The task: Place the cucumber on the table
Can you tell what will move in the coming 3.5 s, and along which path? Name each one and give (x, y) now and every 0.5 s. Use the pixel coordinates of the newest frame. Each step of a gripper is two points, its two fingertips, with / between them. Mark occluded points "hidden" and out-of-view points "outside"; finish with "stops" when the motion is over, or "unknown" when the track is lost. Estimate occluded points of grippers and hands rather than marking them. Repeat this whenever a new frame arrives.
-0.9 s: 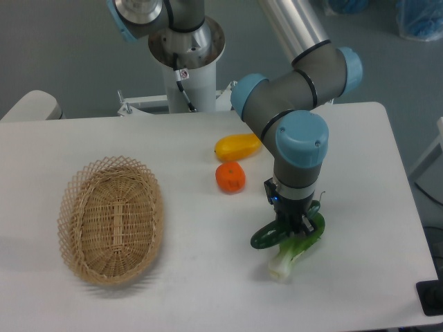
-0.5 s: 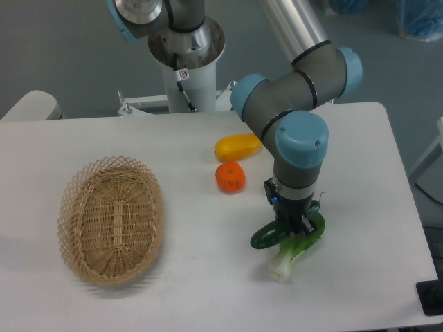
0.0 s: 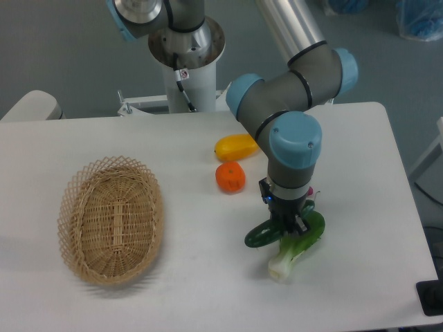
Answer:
dark green cucumber: (280, 224) (255, 218) (234, 205) (224, 203) stops
gripper: (283, 228)/(281, 224) (256, 222)/(254, 218) (235, 207)/(234, 203) (224, 209)/(221, 196) (222, 216)/(215, 190) (232, 224)/(223, 191) (268, 233)/(253, 200) (295, 244)/(275, 210)

